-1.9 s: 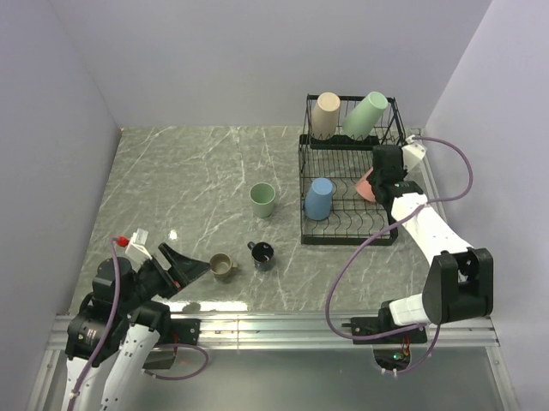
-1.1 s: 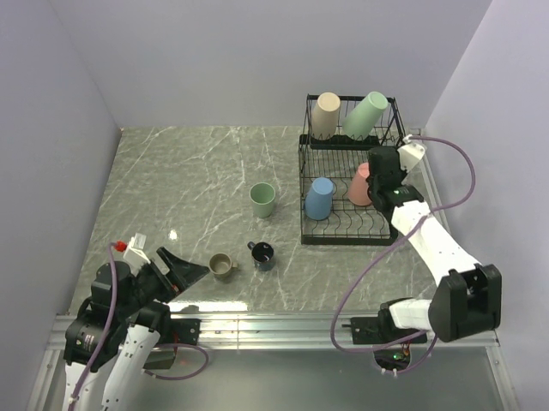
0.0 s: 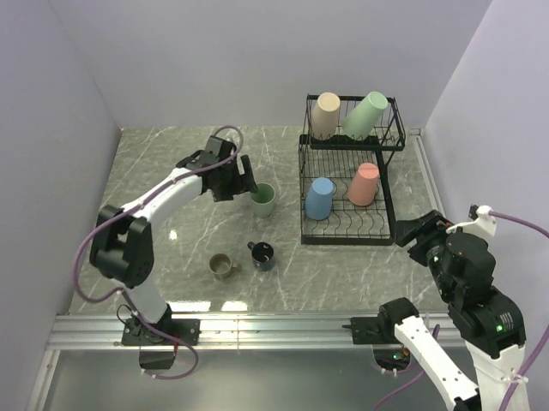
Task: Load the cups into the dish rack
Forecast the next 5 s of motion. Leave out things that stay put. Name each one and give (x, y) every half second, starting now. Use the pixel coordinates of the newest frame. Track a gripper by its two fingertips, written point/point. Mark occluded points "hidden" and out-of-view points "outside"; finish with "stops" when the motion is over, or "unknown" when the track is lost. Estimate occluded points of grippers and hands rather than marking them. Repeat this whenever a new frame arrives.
short pale green cup: (262, 199) (262, 199) (257, 178) (271, 172) (277, 182) (286, 187) (298, 182) (324, 176) (353, 191) (368, 217) (350, 216)
robot's left gripper: (232, 198)/(256, 191) (251, 201)/(251, 201) (247, 177)/(248, 177) (260, 184)/(260, 184) (270, 188)/(270, 188) (281, 190)/(280, 189) (289, 185)/(289, 185) (272, 209)/(282, 200) (249, 228)/(261, 219) (236, 243)/(249, 234) (210, 255)/(223, 244)
robot's right gripper: (398, 221)/(418, 234) (400, 231)/(420, 244) (352, 207)/(368, 216) (315, 180)/(317, 194) (304, 179)/(302, 192) (299, 174)/(298, 186) (300, 170)/(301, 181) (319, 172)/(324, 182) (365, 178)/(383, 192) (366, 202)/(387, 214) (349, 202)/(368, 213)

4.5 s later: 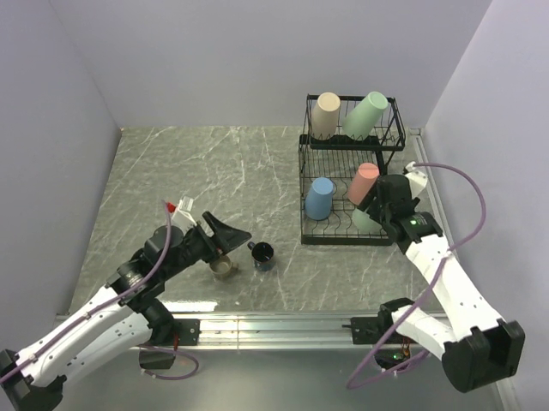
short pale green cup: (368, 218) (349, 216) (347, 217) (348, 216) (359, 216) (358, 216) (358, 216) (359, 215) (367, 209) stops
robot's left gripper: (236, 243)/(249, 234) (210, 255)/(223, 244) (192, 268)/(204, 255) (190, 270)/(201, 257) (192, 267)/(208, 256) (197, 262)/(214, 254) (187, 269)/(203, 260) (182, 274)/(197, 263) (185, 271)/(201, 260) (185, 272)/(201, 261) (182, 276)/(197, 265)
robot's right gripper: (366, 202)/(387, 214) (349, 202)/(368, 214) (347, 203)/(364, 216) (343, 200)/(364, 216) (348, 192)/(370, 212) (375, 205)/(394, 227) (368, 204)/(386, 225) (370, 204)/(379, 215) (374, 204)/(382, 213) (369, 202)/(385, 221) (370, 198)/(380, 221)

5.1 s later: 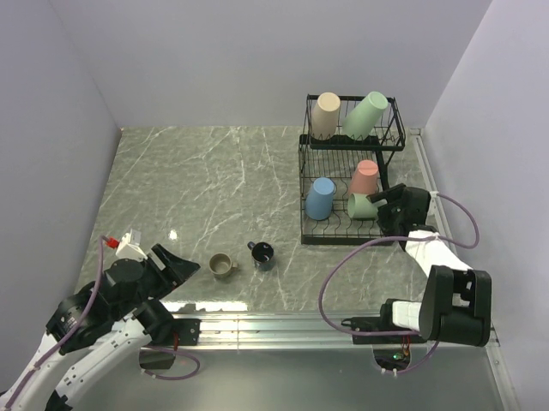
short pale green cup: (365, 206) (359, 206) (358, 207) (358, 215) (358, 218) (358, 218) (358, 218) (357, 217) (359, 217) (360, 220) (347, 216)
robot's left gripper: (182, 276)/(197, 265) (176, 282)/(191, 269) (175, 282)/(190, 269) (179, 280)/(194, 268) (183, 278)/(197, 266) (184, 276)/(197, 265) (184, 276)/(197, 266) (184, 276)/(197, 266) (184, 276)/(197, 266) (179, 270)/(193, 261) (262, 222)/(280, 220)
robot's right gripper: (370, 197)/(379, 220) (369, 188)/(374, 211) (369, 193)/(372, 207) (368, 201)/(377, 221) (370, 203)/(380, 225) (367, 208)/(373, 231) (352, 207)/(357, 231) (360, 207)/(363, 230) (368, 209)/(368, 209) (372, 213)/(372, 213) (358, 208)/(358, 208)

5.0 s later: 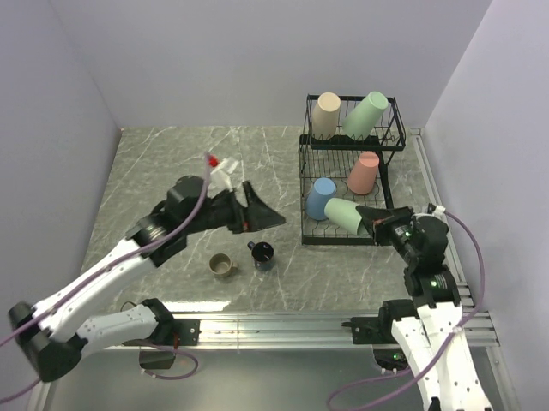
short pale green cup: (346, 216) (345, 209) (349, 203) (355, 199) (363, 191) (359, 190) hidden hidden hidden hidden hidden
robot's left gripper: (266, 221)/(284, 219) (303, 213)/(314, 211) (336, 212)/(356, 208) (343, 191)/(364, 184) (355, 185)/(371, 181) (346, 184)/(369, 184) (318, 202)/(341, 204) (311, 209)/(334, 211) (308, 213)/(330, 215) (306, 215)/(328, 217) (303, 223)/(333, 225)
robot's right gripper: (358, 207)/(358, 207) (361, 205)/(361, 205) (365, 196)/(365, 196) (375, 196)/(375, 196) (381, 190)/(381, 190) (387, 204)/(364, 222) (401, 227)/(391, 248) (413, 249)/(407, 270) (413, 251)/(407, 273) (413, 251)/(408, 273) (410, 253)/(405, 277)

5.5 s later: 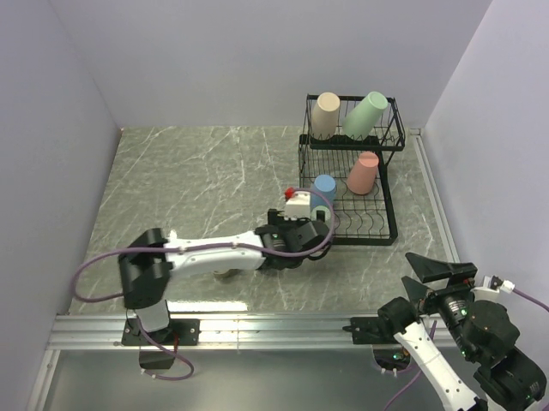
dark blue mug: hidden (262, 256) (262, 256) (262, 256) (262, 256) (262, 253) (261, 206) (252, 197) (257, 199) stops
robot's left gripper: (283, 229)/(314, 230) (237, 245)/(260, 243) (218, 242)/(243, 236) (225, 257)/(246, 254) (246, 259)/(258, 258) (250, 253)/(251, 253) (253, 203)/(254, 203) (250, 198)/(250, 198) (254, 197)/(254, 197) (254, 202)/(254, 202) (254, 202)/(253, 202)
robot's right gripper: (408, 252)/(405, 275) (378, 222)/(382, 243) (287, 238)/(309, 245) (285, 235)/(308, 242) (314, 244)/(333, 254) (311, 241)/(328, 251) (270, 210)/(277, 220) (257, 204)/(260, 212) (256, 203)/(263, 213) (257, 199)/(262, 210) (256, 198)/(259, 208)

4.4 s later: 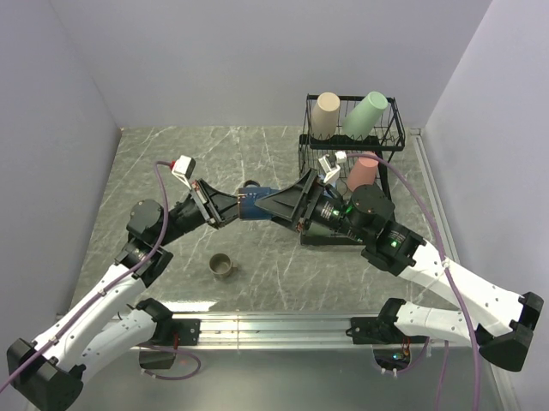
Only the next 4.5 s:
dark blue mug: (258, 202) (254, 202) (258, 203) (262, 204) (317, 183) (352, 193) (366, 201) (368, 207) stops
robot's left gripper: (255, 202)/(255, 202) (253, 202)/(253, 202) (255, 203)/(255, 203) (251, 214)/(253, 206) (231, 236)/(242, 225) (214, 250)/(233, 240) (211, 254)/(230, 245) (208, 255)/(228, 247) stops
robot's right gripper: (256, 200)/(263, 211) (256, 198)/(259, 208) (254, 197)/(257, 206) (258, 196)/(261, 206) (316, 179)/(326, 190) (350, 185)/(369, 199) (361, 193)/(379, 206) (364, 200)/(380, 212) (364, 200)/(380, 212) (364, 192)/(385, 210)

